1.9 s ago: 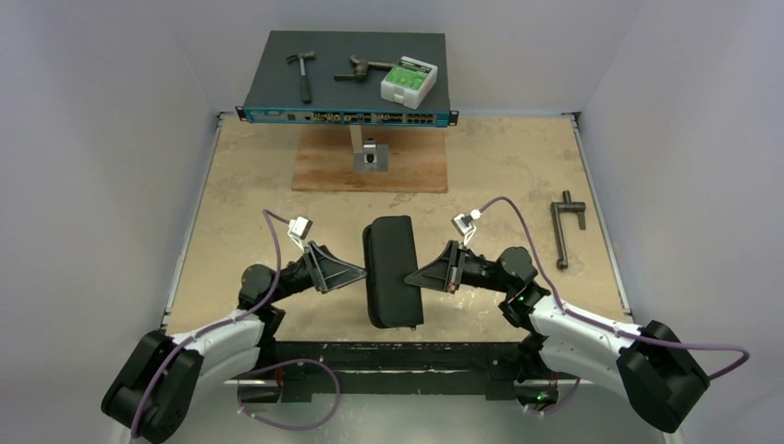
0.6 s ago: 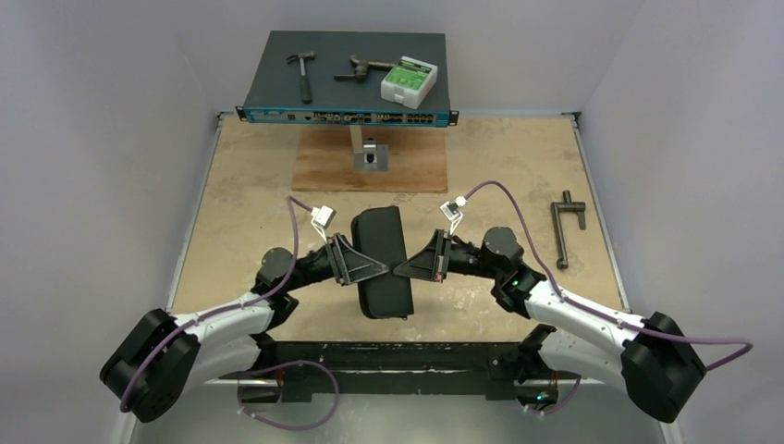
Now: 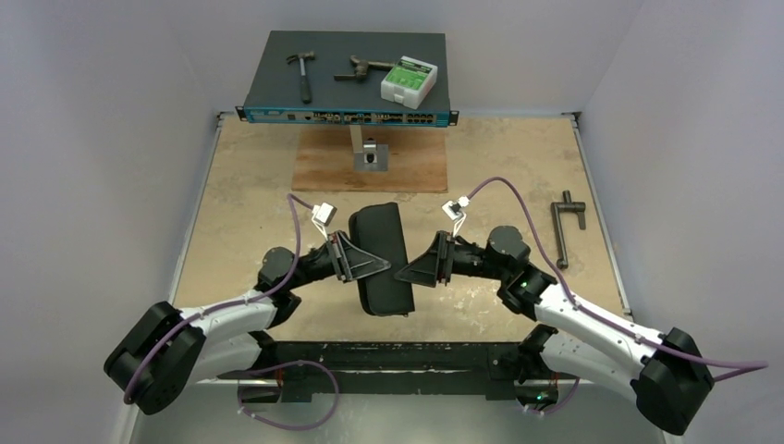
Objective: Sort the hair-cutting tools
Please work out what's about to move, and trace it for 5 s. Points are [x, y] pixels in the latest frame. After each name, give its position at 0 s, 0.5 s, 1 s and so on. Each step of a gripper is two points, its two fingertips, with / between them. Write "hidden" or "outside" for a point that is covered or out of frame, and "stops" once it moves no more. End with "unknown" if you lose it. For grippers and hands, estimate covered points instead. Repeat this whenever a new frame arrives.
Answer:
black zippered tool case: [381, 260] [382, 267] [388, 268] [394, 263] [396, 261] [397, 260] [401, 259] [413, 248] [427, 226] [432, 219] [432, 217]
robot's left gripper: [390, 263]/[389, 263] [391, 271]/[390, 271] [400, 270]/[396, 271] [400, 277]/[396, 282] [400, 288]/[400, 290] [402, 287]/[401, 289] [406, 284]/[405, 286] [372, 263]/[380, 274] [355, 268]/[378, 282] [384, 263]/[404, 284] [396, 257]/[411, 272]
robot's right gripper: [396, 274]/[400, 271] [394, 258]/[394, 255] [390, 251]/[390, 251] [397, 244]/[397, 244] [399, 241]/[401, 243] [394, 250]/[395, 252] [386, 259]/[386, 259] [396, 248]/[397, 248] [411, 226]/[413, 227] [417, 210]/[419, 211] [417, 211]/[420, 213]

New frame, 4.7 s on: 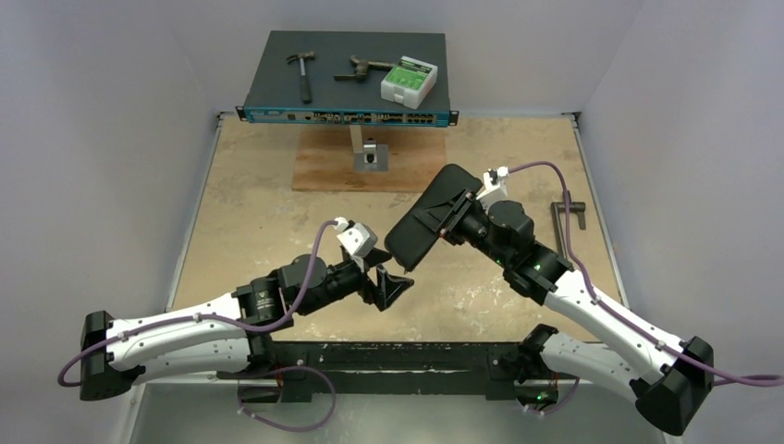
black zippered tool case: [432, 217] [432, 217] [432, 217] [433, 217] [436, 214] [433, 220] [425, 231] [421, 247] [419, 245] [419, 231] [423, 248]
robot's left gripper: [393, 256]/[412, 278] [398, 258]/[409, 269] [399, 263]/[410, 274] [402, 261]/[411, 269] [408, 264]/[408, 264] [394, 264]/[394, 264] [381, 263]/[381, 263] [370, 256]/[370, 256] [367, 256]/[382, 271] [364, 268]/[376, 290] [388, 274]/[401, 303]
robot's right gripper: [417, 211]/[420, 213] [417, 210]/[420, 212] [418, 210]/[421, 212] [418, 210]/[420, 212] [420, 208]/[422, 210] [420, 213]/[422, 215] [410, 227]/[413, 228] [403, 249]/[406, 248] [403, 258]/[405, 256] [406, 233]/[409, 231] [412, 259]/[416, 256]

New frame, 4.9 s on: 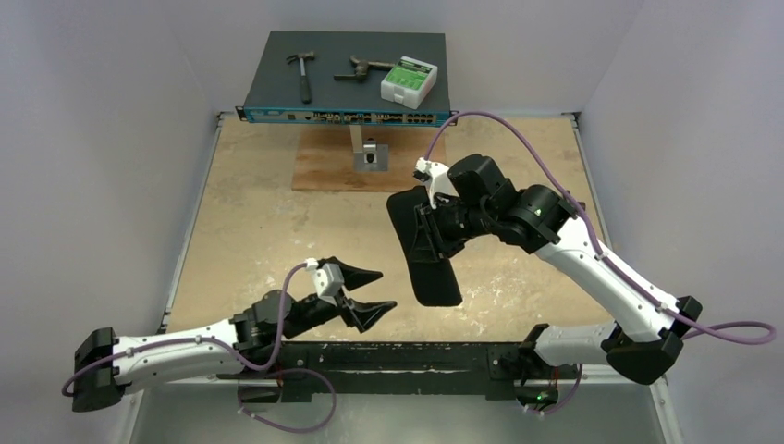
black zippered tool case: [424, 247] [422, 251] [419, 248] [419, 248] [418, 247] [416, 250] [415, 250] [416, 255] [416, 256] [418, 269] [420, 276]
robot's left gripper: [383, 275]/[395, 299] [405, 275]/[417, 309] [412, 273]/[421, 298] [417, 288]/[417, 288] [409, 278]/[409, 278] [399, 264]/[399, 264] [395, 256]/[395, 256] [399, 261]/[399, 261] [390, 246]/[390, 246] [378, 229]/[378, 229] [382, 224]/[382, 224]
robot's right gripper: [412, 254]/[416, 252] [410, 260]/[414, 258] [408, 259]/[412, 256] [407, 257]/[410, 254] [405, 255]/[409, 253] [405, 260]/[409, 258] [404, 259]/[407, 257] [406, 265]/[409, 263] [406, 265]/[409, 263] [410, 281]/[413, 278] [411, 282]/[414, 278]

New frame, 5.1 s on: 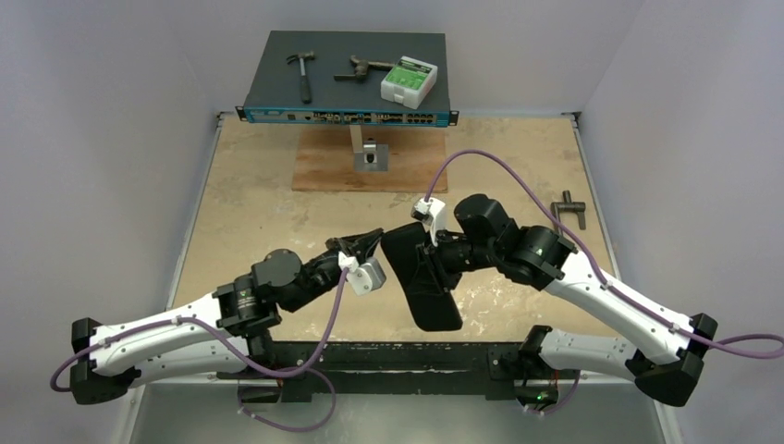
black zippered tool case: [420, 277] [428, 290] [438, 300] [422, 285] [406, 270] [400, 269] [406, 302] [409, 315] [410, 316] [399, 295] [371, 258]
robot's left gripper: [382, 228]/[382, 228] [403, 231]/[403, 231] [390, 222]/[391, 223] [344, 236]/[367, 252] [346, 271]/[366, 277] [353, 279]/[371, 285] [354, 269]/[364, 292] [385, 280]/[392, 307] [399, 289]/[399, 291] [376, 270]/[377, 273] [332, 233]/[334, 235]
robot's right gripper: [411, 286]/[414, 282] [425, 305]/[428, 301] [428, 308]/[431, 304] [401, 291]/[404, 289] [385, 268]/[388, 266] [383, 270]/[385, 268] [396, 314]/[396, 311] [398, 327]/[398, 322] [400, 332]/[400, 327] [395, 320]/[398, 302] [398, 277]/[410, 255]

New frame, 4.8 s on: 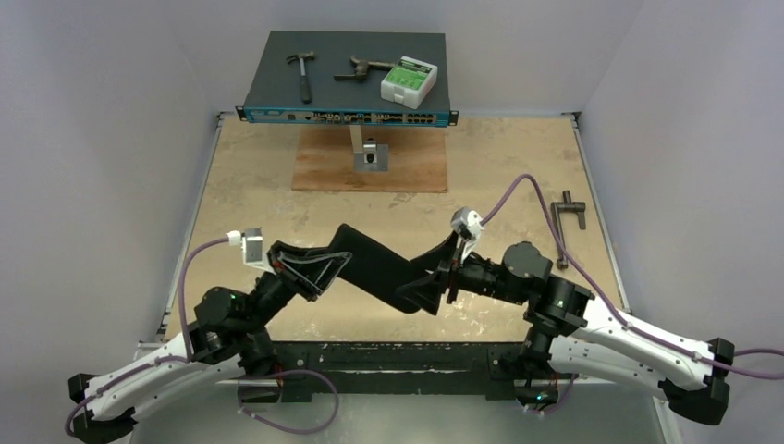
black zippered tool case: [377, 267] [357, 239] [330, 205] [355, 209] [366, 214] [416, 233] [443, 254] [459, 274] [455, 282] stops
robot's left gripper: [345, 245]/[347, 248] [320, 212]/[322, 213] [275, 182]/[276, 183] [306, 184]/[306, 185] [316, 185]/[316, 187] [258, 233]/[268, 248] [342, 257]/[364, 287] [383, 267]/[401, 304] [397, 273]/[409, 307] [407, 286]/[412, 308] [407, 285]/[413, 310]
robot's right gripper: [397, 289]/[408, 264] [401, 266]/[408, 248] [393, 271]/[397, 253] [381, 250]/[380, 227] [379, 230]/[378, 222] [434, 240]/[434, 235] [446, 259]/[450, 256] [470, 276]/[474, 272] [467, 283]/[471, 279] stops

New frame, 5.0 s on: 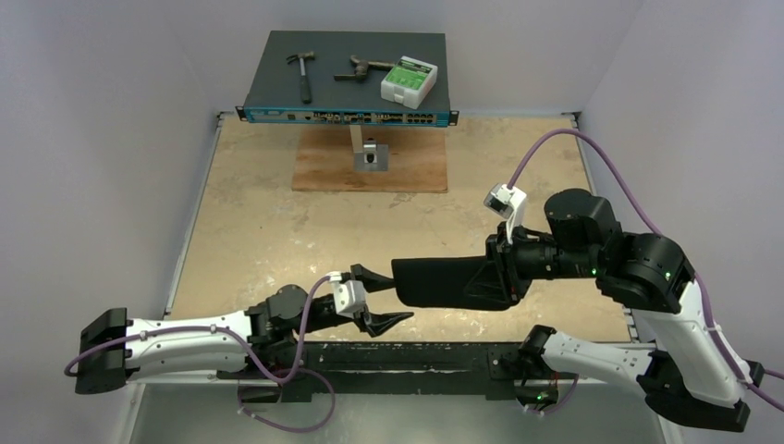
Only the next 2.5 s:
black zippered tool case: [452, 283] [450, 281] [445, 283] [441, 282] [391, 267] [398, 262]
robot's left gripper: [406, 284]/[413, 310] [409, 294]/[409, 294] [392, 273]/[392, 273] [351, 229]/[385, 256] [266, 256]/[304, 248] [274, 275]/[309, 269]
robot's right gripper: [464, 283]/[467, 279] [462, 282]/[465, 278] [459, 286]/[462, 282] [452, 284]/[455, 281] [396, 270]/[399, 269] [401, 253]/[422, 253]

